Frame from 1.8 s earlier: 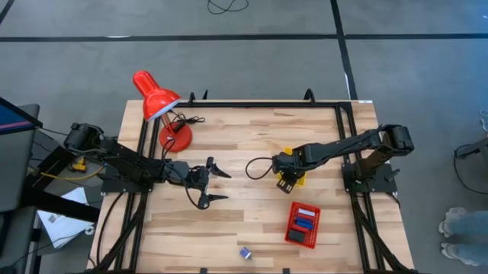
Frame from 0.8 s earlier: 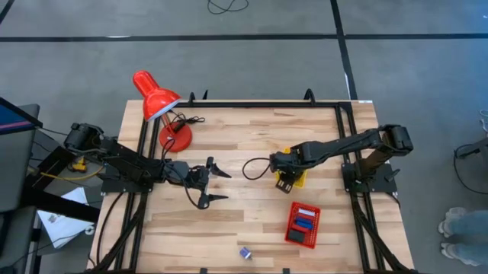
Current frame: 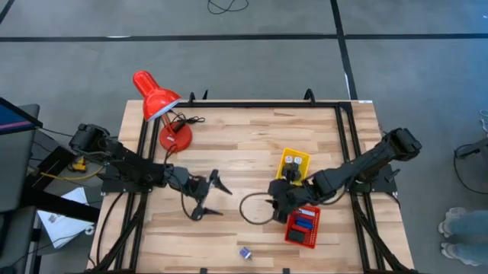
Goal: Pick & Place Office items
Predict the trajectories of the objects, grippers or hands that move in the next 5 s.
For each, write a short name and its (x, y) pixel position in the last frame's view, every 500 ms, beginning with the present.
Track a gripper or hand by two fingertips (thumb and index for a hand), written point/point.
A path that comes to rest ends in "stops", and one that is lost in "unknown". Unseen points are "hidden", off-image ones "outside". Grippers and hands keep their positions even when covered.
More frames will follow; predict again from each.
small blue and white stamp: (246, 253) (246, 253) (246, 253) (246, 253) (246, 253) (246, 246) (246, 234) (246, 222) (238, 188) (238, 180) (239, 179)
robot's left gripper: (232, 194)/(224, 213) (241, 221)/(229, 241) (247, 243)/(235, 259) (247, 242)/(238, 257) (249, 246)/(239, 260) (247, 249)/(241, 257) (247, 250)/(242, 256) (246, 220)/(243, 227) (235, 179)/(235, 186) (236, 177)/(236, 184) (237, 174)/(238, 181)
robot's right gripper: (266, 199)/(268, 190) (266, 202)/(268, 193) (265, 203)/(267, 194) (264, 206)/(267, 197) (264, 206)/(266, 197) (264, 206)/(267, 197) (264, 206)/(267, 197) (261, 203)/(266, 197) (249, 190)/(254, 181) (244, 185)/(252, 174) (241, 183)/(246, 173)

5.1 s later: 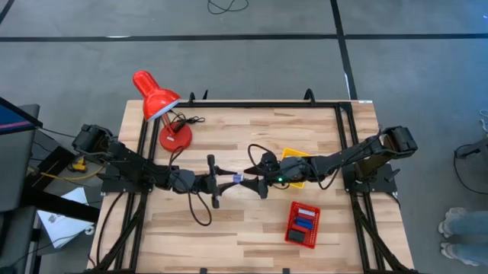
small blue and white stamp: (239, 179) (239, 175) (238, 172) (259, 169) (276, 167) hidden hidden hidden hidden hidden (305, 169)
robot's left gripper: (237, 174)/(238, 181) (237, 169)/(238, 176) (237, 168)/(238, 176) (238, 168)/(239, 181) (230, 169)/(232, 185) (230, 168)/(232, 185) (230, 168)/(232, 185) (230, 168)/(232, 185) (230, 168)/(232, 185) (218, 158)/(221, 174) (200, 151)/(202, 166)
robot's right gripper: (240, 182)/(244, 172) (239, 180)/(242, 172) (240, 173)/(241, 169) (241, 175)/(242, 172) (285, 164)/(288, 161) (298, 167)/(303, 164) (301, 168)/(305, 164) (302, 170)/(307, 166) (301, 173)/(308, 167) (303, 167)/(310, 158) (297, 169)/(297, 158)

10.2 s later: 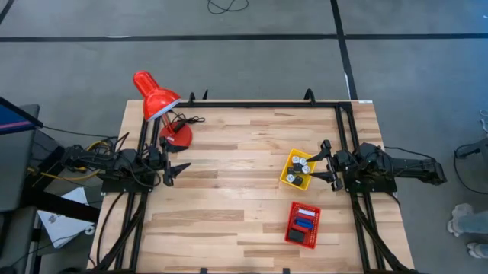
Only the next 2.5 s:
passerby's hand: outside outside outside outside (102, 17)/(102, 23) (138, 52)/(134, 56)

